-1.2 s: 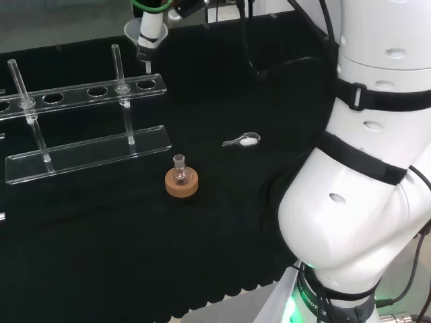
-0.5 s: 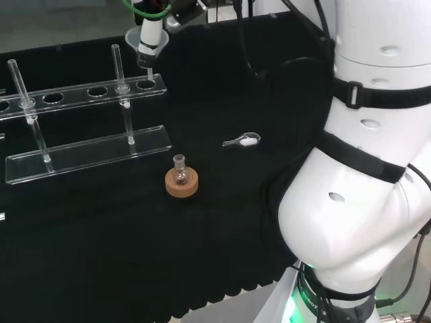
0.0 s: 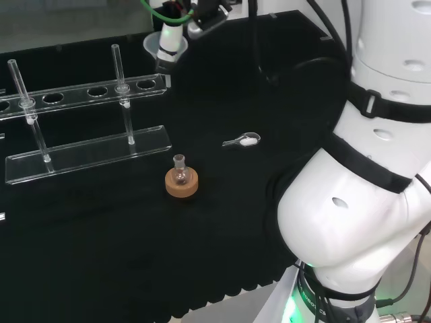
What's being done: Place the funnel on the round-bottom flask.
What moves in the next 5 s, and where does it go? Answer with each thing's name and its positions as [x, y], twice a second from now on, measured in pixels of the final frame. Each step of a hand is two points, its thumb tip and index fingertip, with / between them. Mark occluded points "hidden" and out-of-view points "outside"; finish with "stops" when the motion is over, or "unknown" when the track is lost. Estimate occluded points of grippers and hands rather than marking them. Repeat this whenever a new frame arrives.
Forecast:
translucent plastic funnel: [166, 52] [178, 71] [178, 84] [177, 97] [178, 106] [177, 112] [176, 117] [178, 123] [179, 128] [180, 134] [181, 141]
white and black robot hand: [163, 71]/[163, 52] [175, 90]/[174, 71] [175, 102]/[174, 83] [174, 115]/[174, 96] [174, 125]/[174, 106] [173, 130]/[174, 111] [173, 134]/[173, 116] [175, 139]/[175, 121] [176, 143]/[176, 126] [176, 148]/[178, 130] [177, 154]/[179, 137]

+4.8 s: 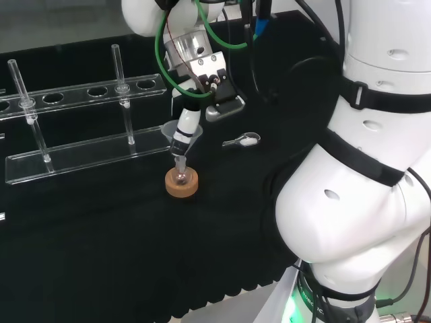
white and black robot hand: [177, 153]/[179, 135] [177, 154]/[179, 137] [179, 156]/[181, 138] [180, 157]/[183, 140] [180, 159]/[184, 142] [174, 159]/[179, 140] [172, 159]/[177, 140] [175, 159]/[178, 139] [174, 156]/[175, 137] [168, 147]/[170, 128] [163, 136]/[165, 116]

